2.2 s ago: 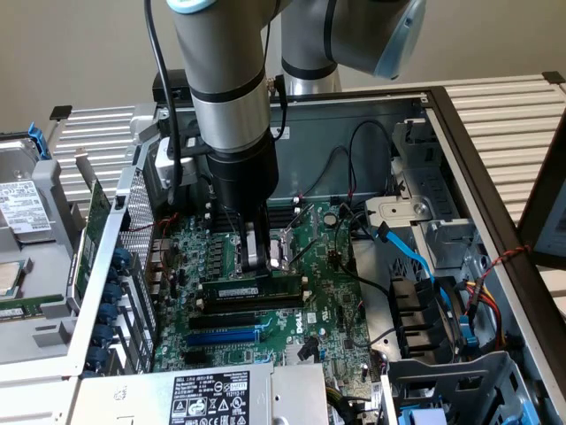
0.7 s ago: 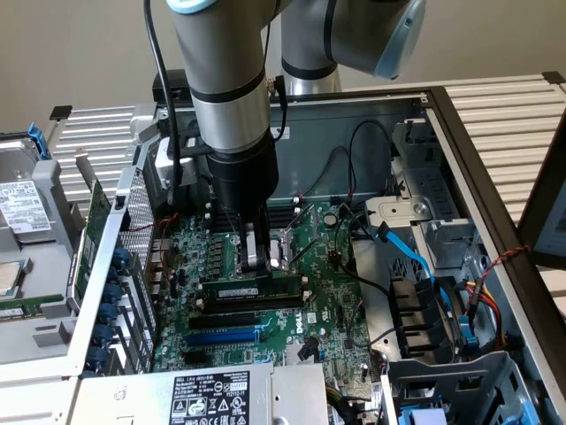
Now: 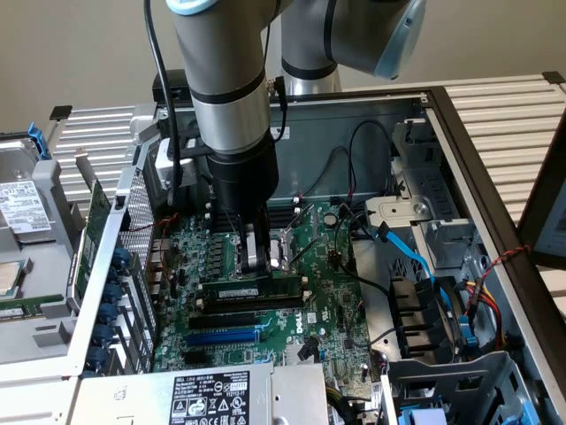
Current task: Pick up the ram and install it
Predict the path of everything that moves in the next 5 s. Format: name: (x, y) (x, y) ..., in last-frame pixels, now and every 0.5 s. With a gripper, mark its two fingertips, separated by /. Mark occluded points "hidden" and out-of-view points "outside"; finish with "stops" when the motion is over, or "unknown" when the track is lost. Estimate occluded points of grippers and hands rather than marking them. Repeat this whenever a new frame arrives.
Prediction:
black robot gripper: (264, 289)/(264, 284) (264, 289)/(264, 285) (264, 290)/(264, 284) (264, 291)/(264, 282) (264, 290)/(263, 278) (263, 282)/(262, 269) (257, 280)/(256, 270) (252, 280)/(252, 272) (246, 280)/(246, 274) stops

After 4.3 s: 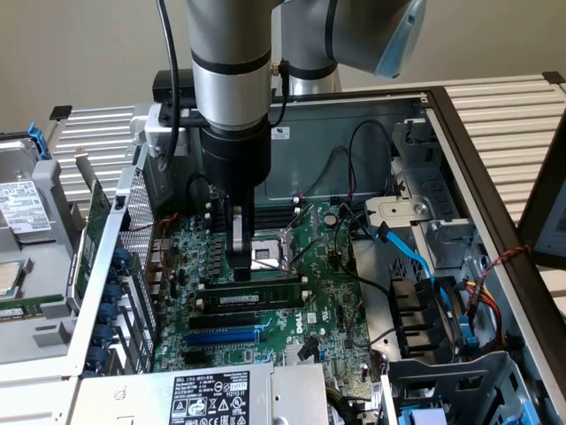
black robot gripper: (242, 281)/(242, 275) (244, 281)/(244, 276) (246, 281)/(246, 276) (248, 281)/(248, 277) (250, 282)/(250, 277) (251, 284)/(251, 279) (252, 286)/(252, 281) stops

